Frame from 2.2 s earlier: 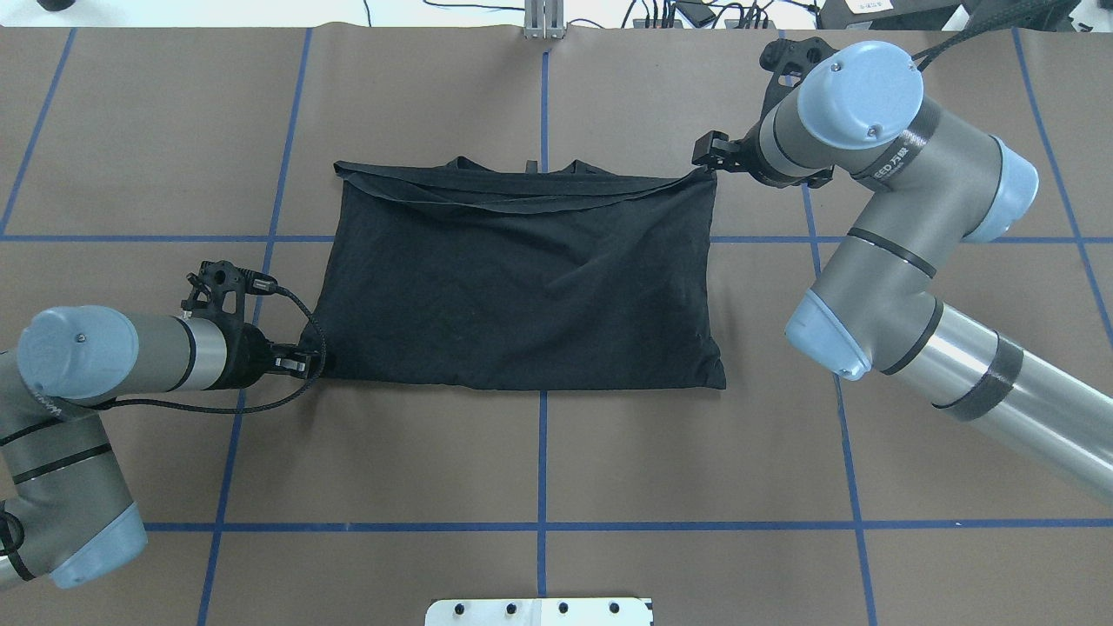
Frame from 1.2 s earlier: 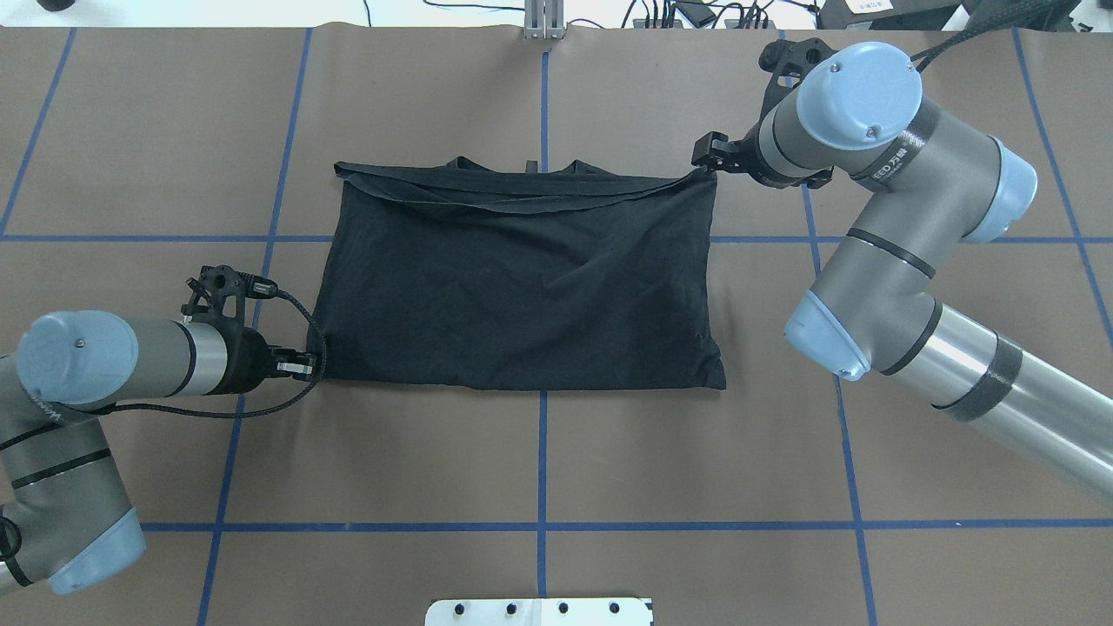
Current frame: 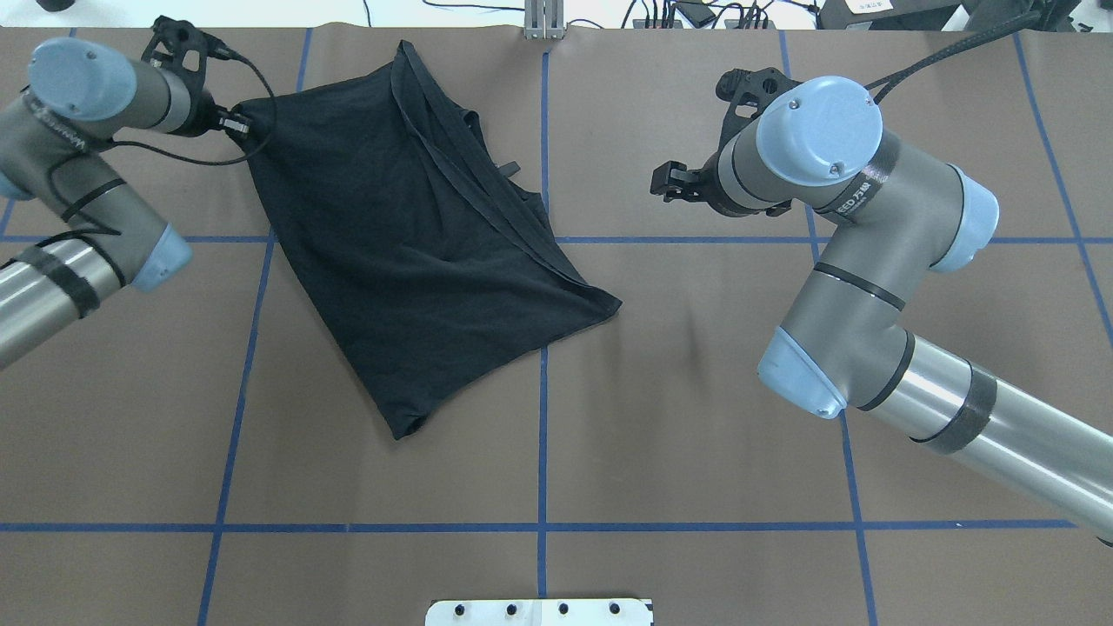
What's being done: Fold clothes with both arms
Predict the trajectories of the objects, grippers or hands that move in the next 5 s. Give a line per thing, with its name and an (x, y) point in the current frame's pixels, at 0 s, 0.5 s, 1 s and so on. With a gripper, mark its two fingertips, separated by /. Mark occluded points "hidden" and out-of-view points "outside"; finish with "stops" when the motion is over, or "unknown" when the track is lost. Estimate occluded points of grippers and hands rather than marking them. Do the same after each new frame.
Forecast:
black T-shirt: (414, 240) (411, 225) (410, 224) (410, 224) (410, 224) (410, 224) (410, 224) (410, 224) (410, 225) (424, 250) (451, 285)
robot's left gripper: (239, 124)/(240, 124) (255, 69)/(266, 74) (212, 68)/(262, 94) (200, 82)/(251, 109) stops
robot's right gripper: (668, 195)/(735, 208) (659, 205)/(725, 217) (586, 179)/(650, 196) (511, 173)/(568, 198) (504, 201)/(557, 223) (511, 206)/(558, 225) (511, 211)/(551, 227) (508, 217)/(542, 230) (515, 222)/(517, 223) (523, 256)/(525, 257) (559, 326)/(561, 326)

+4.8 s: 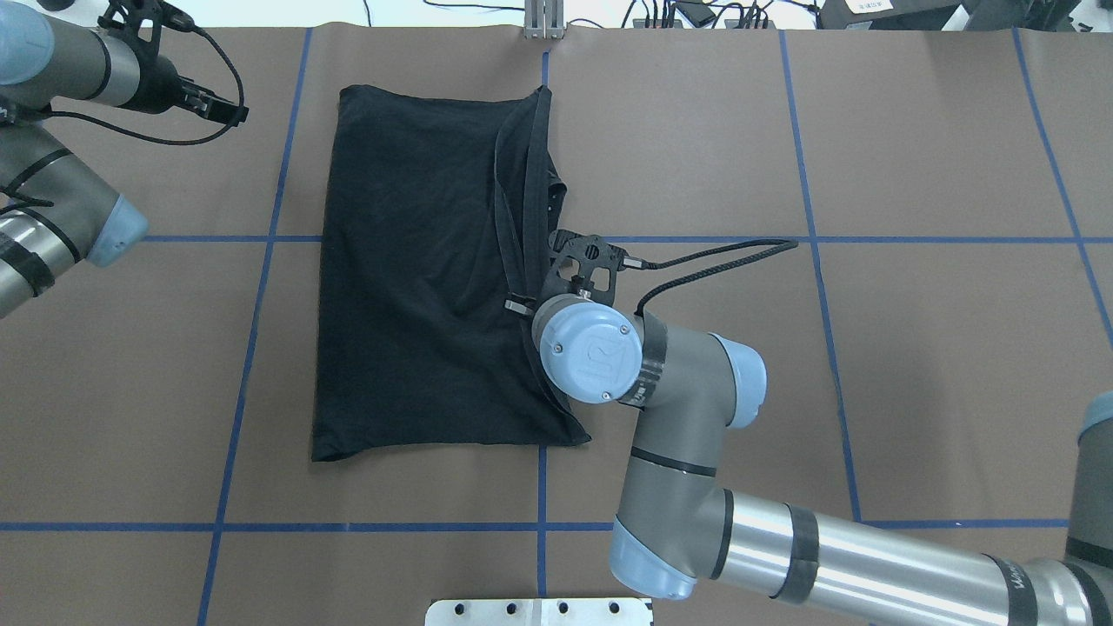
black T-shirt: (438, 275) (458, 287) stops
robot's right gripper: (543, 306)/(545, 307) (570, 328)/(572, 329) (570, 308)/(583, 311) (528, 271)/(591, 286) (492, 230)/(551, 242) (515, 231)/(563, 234) (512, 235)/(555, 237) (528, 235)/(532, 235) (530, 228)/(530, 228) (576, 234)/(577, 234) (573, 240)/(607, 238)

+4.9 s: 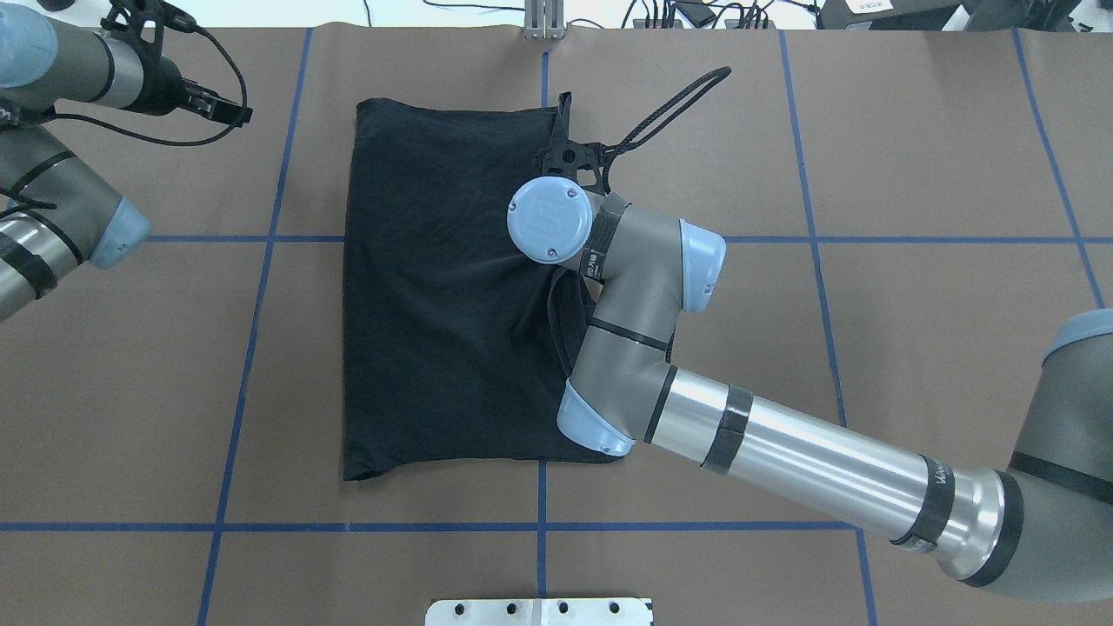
robot's left gripper: (200, 91)/(250, 116) (200, 92)/(250, 117) (200, 92)/(251, 116) (200, 92)/(251, 117) (200, 92)/(251, 117) (201, 92)/(252, 115) (227, 97)/(279, 113) (291, 226)/(340, 231) (336, 388)/(386, 385) (341, 450)/(392, 443) (353, 462)/(395, 455)
robot's right gripper: (579, 242)/(607, 240) (533, 252)/(595, 254) (533, 290)/(578, 293) (549, 306)/(560, 307) (564, 293)/(564, 293) (622, 318)/(623, 318) (600, 293)/(652, 293) (601, 316)/(673, 330) (602, 334)/(673, 351) stops

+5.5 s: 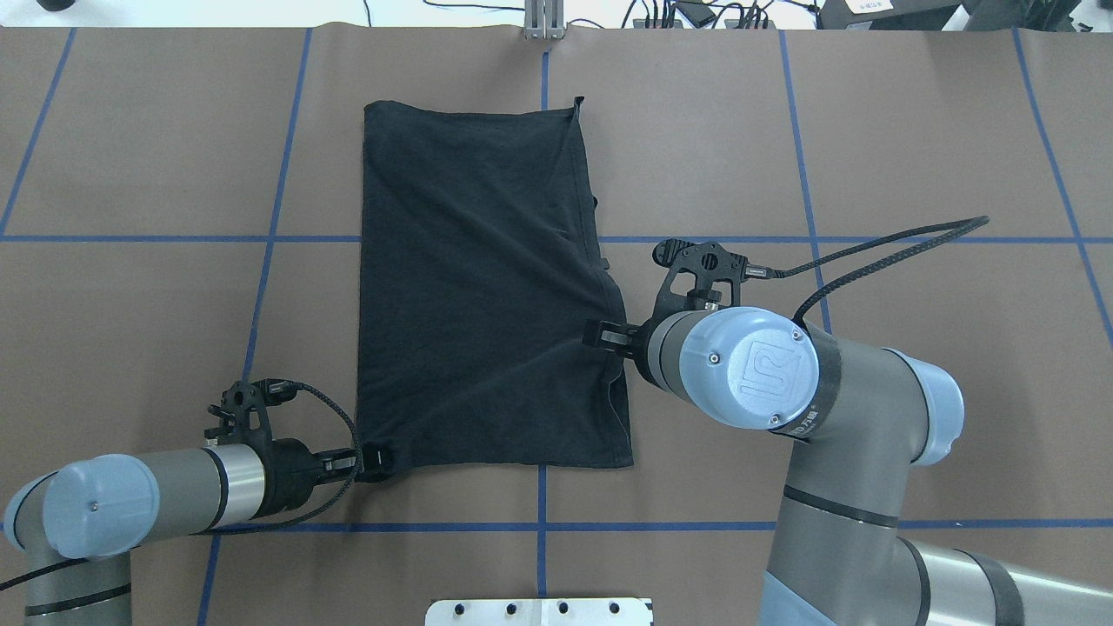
robot's left gripper: (361, 461)/(394, 456) (380, 458)/(381, 458) stops
robot's right gripper: (605, 337)/(676, 353) (605, 338)/(676, 354) (597, 339)/(662, 367) (555, 344)/(607, 381) (543, 358)/(591, 395) (541, 378)/(590, 413) (546, 382)/(593, 416) (546, 382)/(591, 414) (549, 381)/(585, 407) (560, 385)/(574, 395) (561, 380)/(564, 382)

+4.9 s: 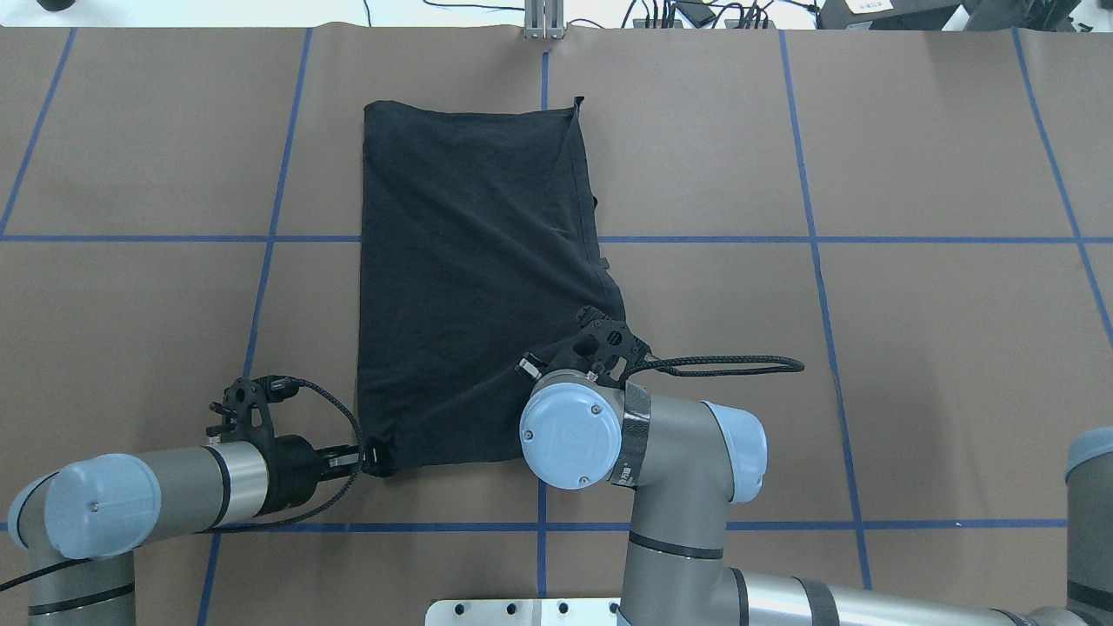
black T-shirt: (485, 290) (489, 307) (500, 347) (513, 395) (519, 357) (519, 324) (518, 308) (518, 305) (518, 301) (519, 295) (520, 289)
robot's left gripper: (384, 453)/(385, 453) (393, 453)/(394, 453) (396, 473)/(397, 473) (393, 501)/(394, 501) (412, 447)/(413, 447) (417, 345)/(419, 345) (408, 266)/(410, 265) (421, 232)/(422, 232) (424, 229)/(425, 229) (422, 225)/(423, 225) (413, 219)/(439, 217)
robot's right gripper: (561, 381)/(565, 383) (560, 379)/(564, 381) (581, 439)/(585, 442) (602, 468)/(607, 470) (618, 396)/(623, 399) (594, 322)/(598, 325) (573, 267)/(577, 269) (580, 244)/(584, 247) (570, 223)/(573, 226) (575, 211)/(578, 213) (564, 189)/(584, 201)

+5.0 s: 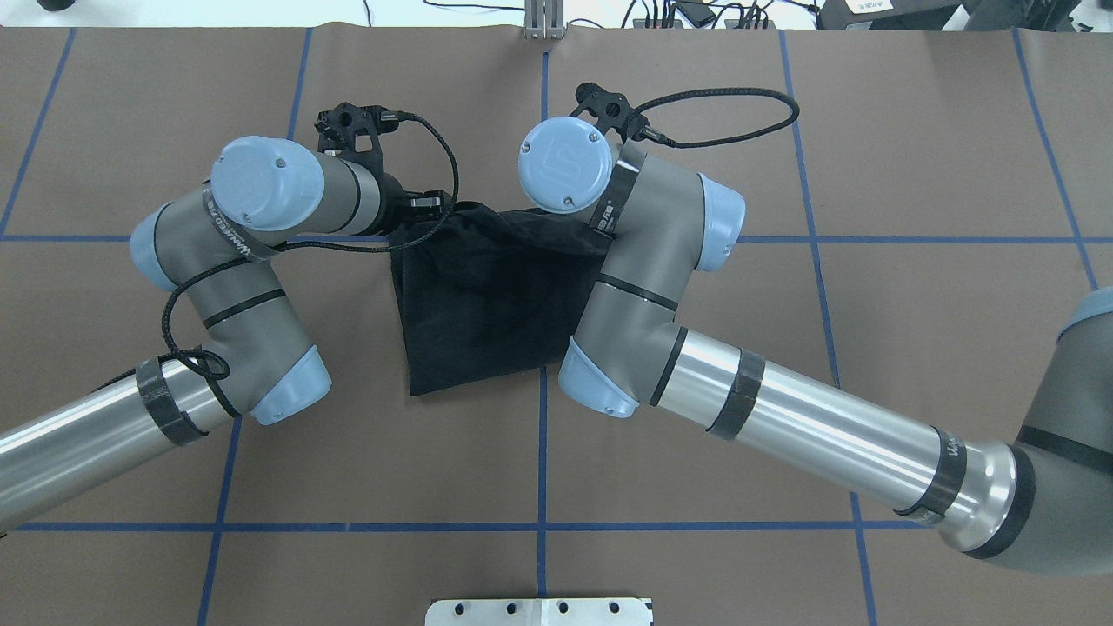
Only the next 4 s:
robot's left gripper: (410, 215)/(442, 214) (356, 183)/(416, 192) (336, 176)/(394, 189) (336, 176)/(394, 189) (336, 176)/(394, 188) (329, 180)/(387, 192) (295, 196)/(357, 210) (153, 178)/(221, 207) outside/(8, 192)
robot's right gripper: (561, 186)/(584, 200) (515, 197)/(573, 230) (506, 264)/(536, 278) (530, 251)/(530, 251) (534, 181)/(534, 181) (564, 132)/(564, 132) (560, 129)/(580, 137) (673, 145)/(742, 157) (869, 177)/(944, 179)

